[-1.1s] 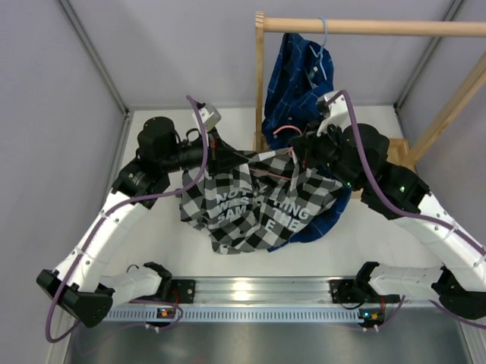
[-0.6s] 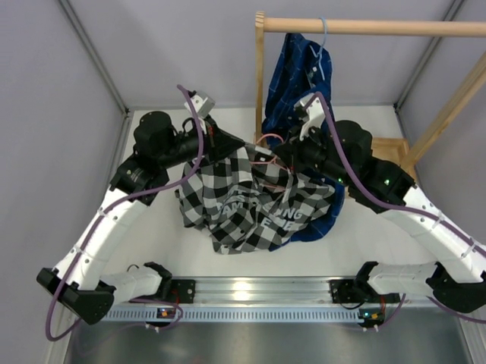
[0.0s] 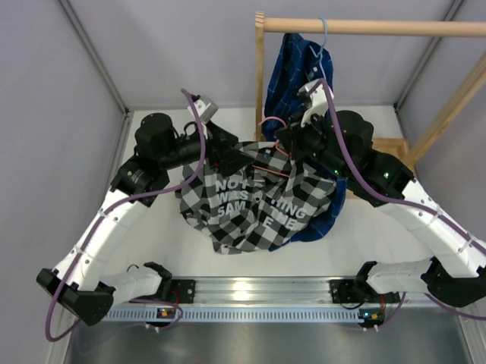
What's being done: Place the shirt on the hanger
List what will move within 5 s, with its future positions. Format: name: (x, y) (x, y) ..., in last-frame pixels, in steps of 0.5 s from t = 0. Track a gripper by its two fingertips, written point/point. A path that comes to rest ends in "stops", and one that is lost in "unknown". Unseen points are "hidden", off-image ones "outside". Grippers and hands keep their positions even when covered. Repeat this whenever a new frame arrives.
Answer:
black and white checkered shirt: (252, 197) (253, 201) (255, 207) (256, 208) (256, 210) (255, 212) (254, 218) (259, 220) (293, 208) (357, 179) (421, 160)
pink hanger: (275, 155) (276, 164) (276, 176) (276, 177) (276, 179) (276, 184) (274, 193) (273, 194) (338, 175) (421, 155) hidden
robot's left gripper: (238, 139)/(254, 157) (227, 140)/(239, 166) (239, 152)/(244, 177) (246, 170)/(247, 174) (247, 176)/(247, 176) (247, 180)/(247, 180) (242, 190)/(242, 190) (241, 187)/(241, 188) (196, 124)/(218, 157) (91, 125)/(134, 140) (115, 143)/(155, 154)
robot's right gripper: (276, 132)/(276, 131) (277, 136)/(278, 135) (275, 153)/(276, 153) (275, 154)/(275, 154) (274, 157)/(276, 154) (293, 187)/(306, 161) (304, 212)/(314, 184) (294, 205)/(294, 204) (320, 199)/(320, 198) outside outside

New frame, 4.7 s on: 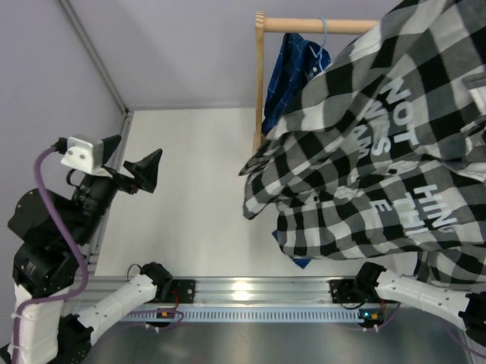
black and white checkered shirt: (395, 155) (444, 163) (403, 176) (380, 178) (374, 173) (409, 145) (399, 144) (394, 143) (398, 147) (395, 148) (394, 149)
pink hanger: hidden hidden (410, 129) (398, 121) (397, 102) (454, 78) (436, 67) (427, 71) (425, 75) (421, 75) (419, 74)
blue plaid shirt: (305, 139) (313, 141) (309, 142) (308, 142) (307, 142) (311, 140) (313, 141) (321, 143) stops
light blue hanger: (318, 62) (320, 61) (319, 62) (318, 62) (318, 62) (319, 62) (321, 63) (326, 67) stops
robot's left gripper: (121, 135)/(160, 148) (118, 146)/(157, 157) (174, 153)/(205, 167) (181, 153)/(211, 164) (163, 151)/(192, 154) (160, 152)/(190, 155) (159, 151)/(189, 155) (159, 153)/(189, 156) (158, 153)/(188, 156) (124, 182)/(156, 173) (129, 196)/(159, 187)
robot's right gripper: outside outside (415, 153)/(416, 153) (404, 147)/(404, 147) (388, 131)/(389, 131) (447, 96)/(448, 96) (423, 95)/(424, 95) (413, 98)/(414, 98) (414, 106)/(457, 110) (398, 147)/(445, 144) (362, 199)/(397, 192)

